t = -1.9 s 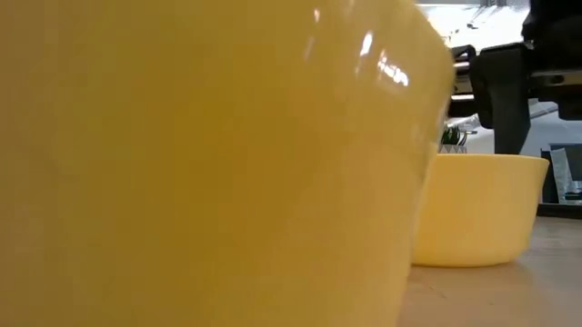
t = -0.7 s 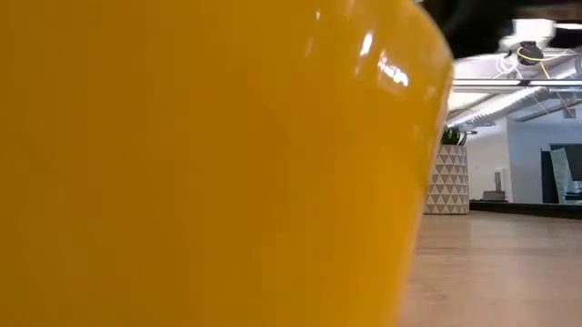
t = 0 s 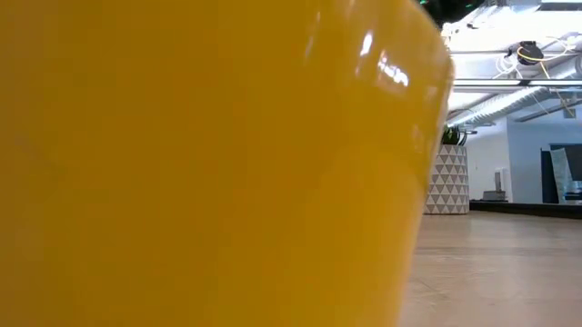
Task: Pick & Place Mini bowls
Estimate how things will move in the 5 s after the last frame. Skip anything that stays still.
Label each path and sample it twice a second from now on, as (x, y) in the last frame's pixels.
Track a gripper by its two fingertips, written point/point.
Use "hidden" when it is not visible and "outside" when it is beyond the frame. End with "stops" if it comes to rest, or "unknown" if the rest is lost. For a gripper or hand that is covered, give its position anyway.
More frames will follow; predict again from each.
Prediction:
yellow mini bowl: (215, 163) (215, 163) (215, 163) (215, 163) (215, 163) (215, 163) (215, 163) (210, 165) (173, 180) (258, 79) (298, 61)
left gripper: outside outside outside outside outside (137, 143)/(65, 152) (140, 179)/(71, 188) (126, 186)/(98, 193) (152, 175)/(136, 184) (230, 90)/(219, 99) (277, 63)/(270, 72)
right gripper: (350, 77)/(346, 82) (332, 82)/(335, 88) (326, 98)/(329, 104) (328, 96)/(332, 104) (330, 93)/(336, 103) (335, 84)/(341, 96) (348, 52)/(352, 61) (361, 27)/(364, 34) (365, 6)/(368, 12) (369, 6)/(372, 12) (382, 20)/(384, 25)

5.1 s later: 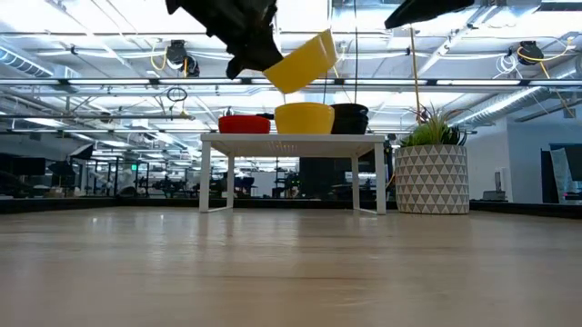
yellow mini bowl: (302, 64) (297, 74) (298, 88) (299, 105) (298, 113) stops
left gripper: (285, 62)/(278, 70) (286, 74)/(281, 79) (285, 90)/(279, 94) (287, 96)/(280, 101) (283, 63)/(274, 71) (242, 16)/(234, 28) (194, 7)/(188, 18) (180, 25)/(174, 35) (171, 59)/(165, 69) (164, 97)/(158, 108) (152, 127)/(146, 139)
right gripper: (385, 23)/(387, 28) (387, 14)/(390, 19) (388, 15)/(391, 20) (392, 21)/(396, 26) (398, 14)/(401, 18) (415, 5)/(417, 9) (432, 23)/(434, 29) (434, 49)/(436, 54) (433, 63)/(434, 69) stops

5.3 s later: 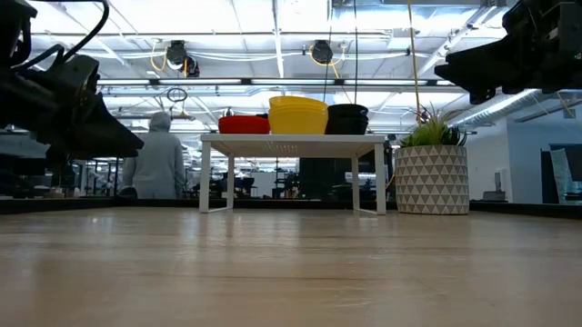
left gripper: (145, 144)/(138, 155) (135, 152)/(129, 165) (134, 121)/(130, 135) (138, 92)/(136, 106) (143, 89)/(141, 101) (147, 88)/(145, 98) (145, 92)/(141, 102) stops
right gripper: (434, 68)/(435, 74) (432, 80)/(432, 88) (432, 84)/(431, 94) (436, 73)/(435, 84) (443, 54)/(442, 67) (449, 39)/(447, 55) (447, 50)/(449, 64) (447, 58)/(452, 70) stops

